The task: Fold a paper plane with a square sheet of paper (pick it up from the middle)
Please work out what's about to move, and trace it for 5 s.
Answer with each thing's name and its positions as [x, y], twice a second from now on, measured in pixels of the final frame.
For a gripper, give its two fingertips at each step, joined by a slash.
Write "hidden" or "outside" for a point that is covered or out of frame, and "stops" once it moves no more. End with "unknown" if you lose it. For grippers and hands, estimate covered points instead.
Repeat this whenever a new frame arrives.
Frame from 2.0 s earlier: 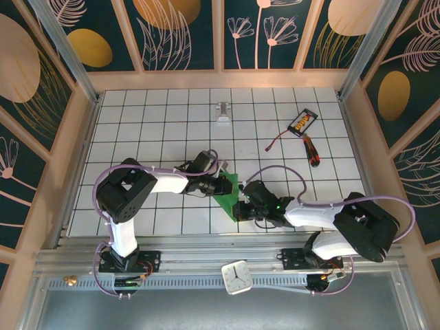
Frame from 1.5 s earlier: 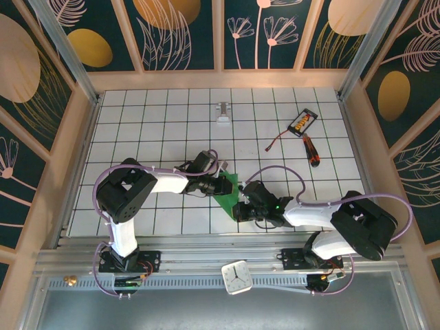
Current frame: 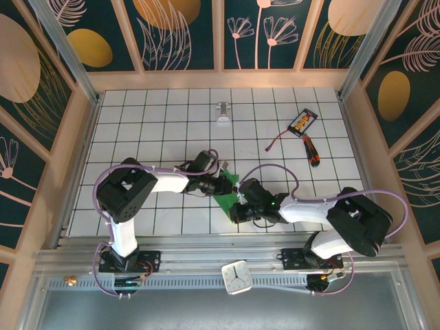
robot's left gripper: [229, 191]/[232, 191] [229, 191]/[232, 191] [229, 191]/[232, 191] [229, 191]/[231, 190] [229, 190]/[232, 190] [228, 189]/[233, 188] [229, 191]/[230, 191] [234, 202]/[234, 202] [233, 199]/[233, 199] [228, 192]/[229, 192] [227, 186]/[227, 186]
robot's right gripper: [231, 215]/[231, 215] [233, 218]/[233, 218] [233, 221]/[234, 221] [237, 222]/[237, 222] [229, 213]/[229, 212] stops

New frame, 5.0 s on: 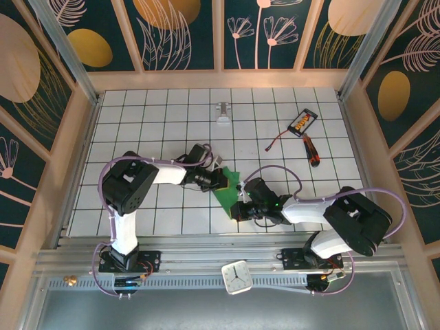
green folded paper: [227, 190] [227, 190] [227, 190] [227, 190] [227, 190] [227, 190] [243, 179] [259, 168] [236, 179] [236, 179] [234, 175]
robot's left gripper: [227, 186]/[227, 186] [225, 174]/[225, 174] [221, 160]/[222, 160] [207, 166]/[212, 164] [207, 168]/[212, 166] [207, 169]/[212, 167] [204, 165]/[210, 162] [184, 154]/[193, 149] [170, 158]/[179, 152] [214, 174]/[219, 172] [224, 169]/[226, 168]
robot's right gripper: [232, 214]/[232, 214] [231, 214]/[231, 214] [231, 214]/[231, 214] [237, 194]/[241, 194] [236, 195]/[240, 196] [233, 192]/[236, 193] [246, 172]/[246, 173] [255, 170]/[255, 170] [219, 185]/[224, 183] [242, 173]/[248, 173] [245, 179]/[250, 180]

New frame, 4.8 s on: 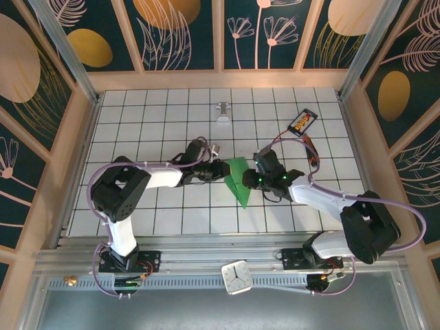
green folded paper: [237, 179] [229, 169] [232, 171] [231, 169] [230, 169] [228, 171] [228, 173] [223, 174] [223, 176] stops
robot's left gripper: [228, 173]/[231, 172] [212, 164]/[215, 163] [217, 173]/[222, 172] [228, 178]/[228, 178] [224, 180]/[224, 180] [224, 182]/[224, 182] [218, 183]/[223, 183] [217, 184]/[227, 189] [217, 183]/[227, 190] [219, 182]/[224, 186] [221, 185]/[222, 185]
robot's right gripper: [245, 179]/[251, 179] [239, 178]/[244, 179] [247, 168]/[253, 170] [249, 169]/[255, 172] [244, 169]/[251, 172] [238, 170]/[242, 172] [240, 171]/[240, 172] [233, 177]/[233, 177] stops

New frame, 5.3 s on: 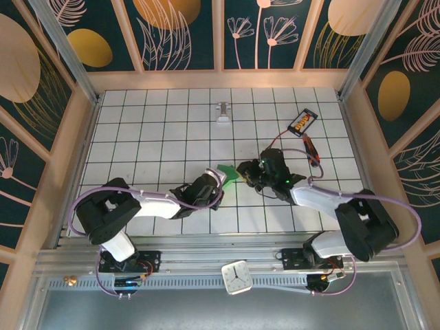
green folded paper: [225, 181] [230, 185] [233, 189] [232, 189] [231, 189] [228, 190] [224, 190] [222, 190] [226, 187] [230, 185] [225, 188]
robot's left gripper: [220, 191]/[221, 191] [228, 194]/[228, 194] [231, 195]/[231, 195] [231, 197]/[231, 197] [226, 199]/[226, 199] [224, 199]/[224, 199] [221, 199]/[221, 199] [217, 198]/[218, 197] [217, 196]/[217, 196] [226, 191]/[226, 191] [222, 196]/[222, 196]
robot's right gripper: [237, 170]/[240, 174] [244, 160]/[248, 162] [246, 167]/[253, 169] [246, 169]/[254, 171] [241, 171]/[249, 173] [239, 176]/[247, 177] [238, 175]/[245, 177] [233, 177]/[240, 179] [227, 179]/[233, 180] [242, 165]/[248, 166] [239, 169]/[245, 170]

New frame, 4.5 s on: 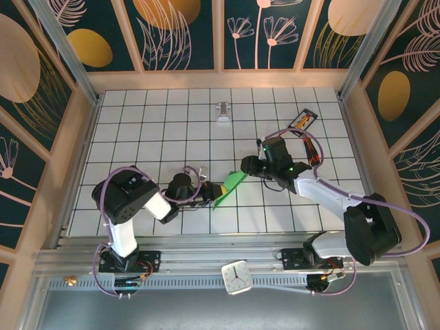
green folded paper: [230, 185] [225, 188] [220, 191] stops
robot's left gripper: [225, 191]/[226, 191] [222, 196]/[222, 196] [217, 197]/[218, 197] [216, 197]/[216, 197] [216, 197]/[216, 197] [215, 199]/[216, 196] [214, 200]/[217, 197] [210, 203]/[215, 201] [209, 202]/[215, 201] [212, 202]/[214, 202] [213, 205]/[213, 205]
robot's right gripper: [242, 165]/[248, 166] [239, 169]/[245, 170] [225, 178]/[228, 179] [220, 182]/[221, 182] [218, 182]/[218, 182] stops

